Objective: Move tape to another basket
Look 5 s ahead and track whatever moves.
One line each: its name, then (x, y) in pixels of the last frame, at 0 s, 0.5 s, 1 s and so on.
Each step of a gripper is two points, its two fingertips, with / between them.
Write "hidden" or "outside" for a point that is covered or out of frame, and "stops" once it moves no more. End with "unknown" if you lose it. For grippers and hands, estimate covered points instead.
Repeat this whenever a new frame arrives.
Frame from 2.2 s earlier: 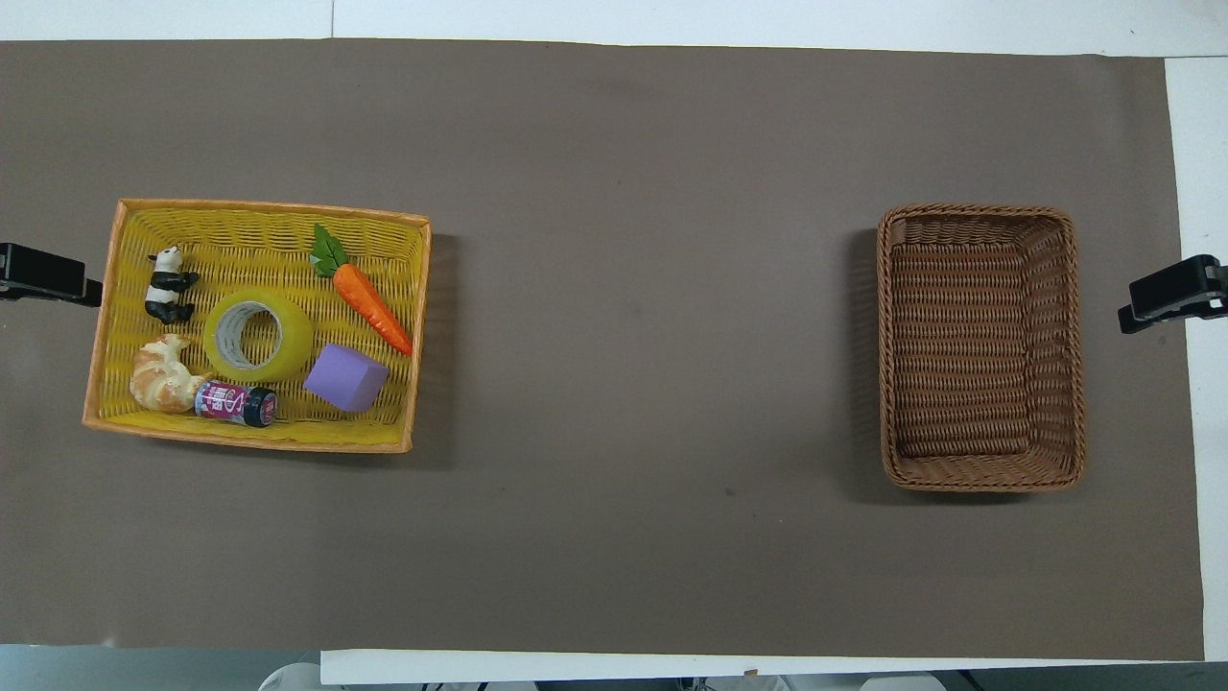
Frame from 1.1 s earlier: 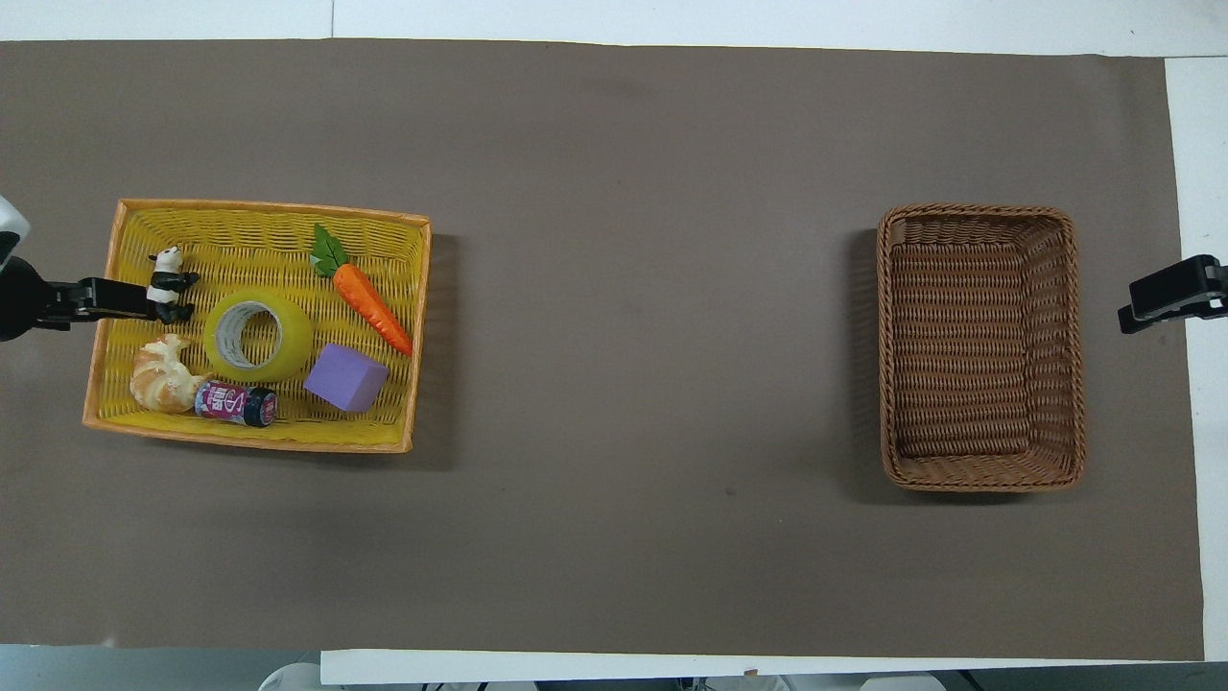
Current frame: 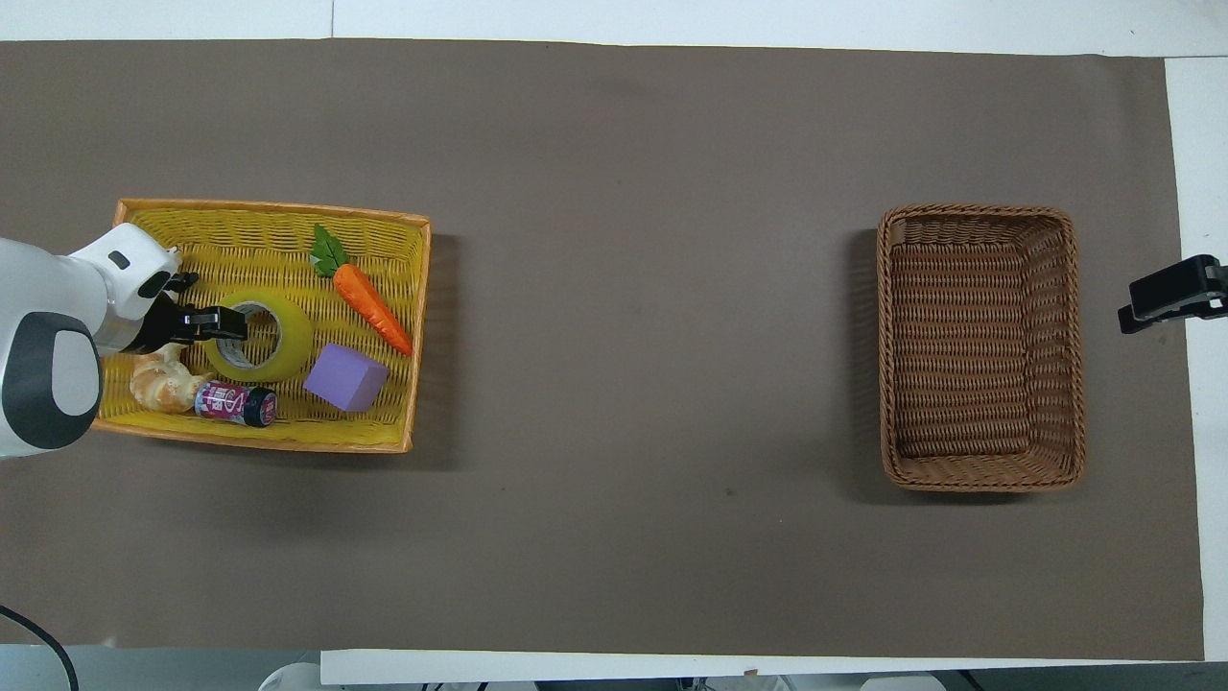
yellow tape roll: (259, 336) (259, 336) (226, 297) (359, 281) (508, 267) (579, 276) (588, 269) (597, 265) (601, 268) stops
robot's left gripper: (230, 331)/(178, 336) (218, 336)/(203, 337) (185, 305)/(169, 307) (253, 269)/(238, 277) (475, 283)/(460, 292) (547, 292)/(532, 301) (560, 286)/(545, 296) (566, 283)/(550, 293) stops
robot's right gripper: outside/(1135, 320) outside/(1135, 320) outside/(1135, 320) outside/(1135, 320) outside/(1135, 320) outside/(1137, 320) (1218, 324)/(1117, 318) (1039, 305)/(984, 287) (852, 276)/(800, 252) (738, 279)/(678, 259) (700, 295)/(637, 270)

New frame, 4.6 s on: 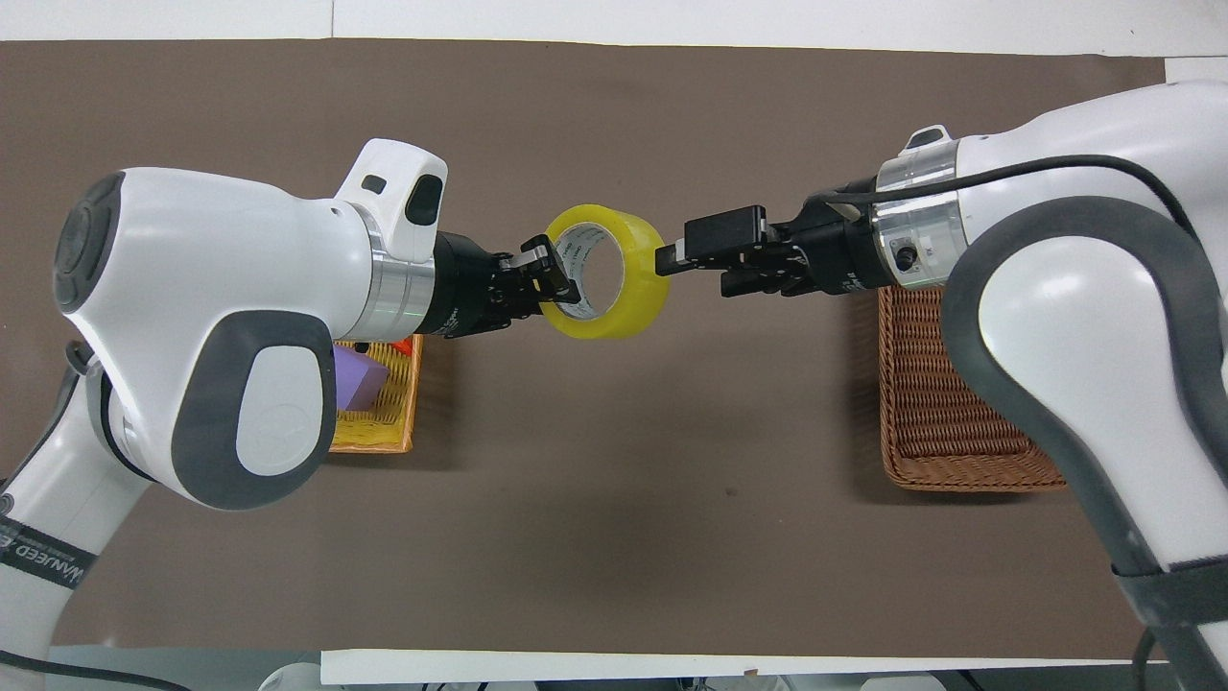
yellow tape roll: (604, 273) (604, 273) (604, 273) (603, 274) (602, 278) (623, 275) (765, 274) (901, 314) (950, 359) (961, 373) (966, 372)
robot's left gripper: (573, 289)/(558, 299) (572, 289)/(557, 299) (573, 290)/(558, 300) (573, 291)/(558, 301) (574, 297)/(558, 306) (585, 283)/(536, 314) (365, 243)/(293, 296) (70, 252)/outside (46, 260)/outside stops
robot's right gripper: (726, 284)/(665, 264) (694, 296)/(630, 270) (668, 287)/(602, 260) (662, 283)/(608, 261) (651, 287)/(613, 276) (668, 285)/(631, 272) (815, 267)/(787, 255) (966, 325)/(947, 318) (985, 360)/(969, 359) (993, 376)/(979, 377) (1050, 362)/(1017, 368)

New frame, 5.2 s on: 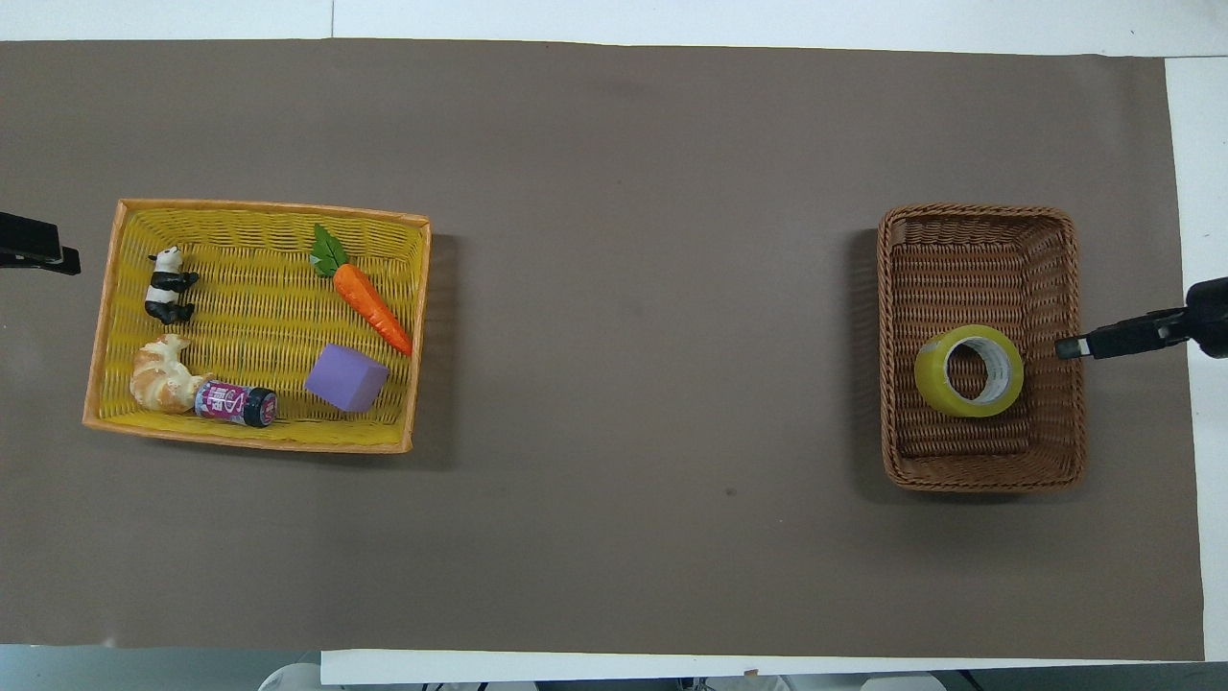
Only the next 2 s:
robot's left gripper: (47, 265)/outside (28, 275)/outside (30, 294)/outside (50, 307)/outside (67, 308)/outside
robot's right gripper: (1106, 335)/(1064, 347) (1184, 297)/(1105, 301) outside/(1158, 329) outside/(1140, 312) outside/(1146, 295)

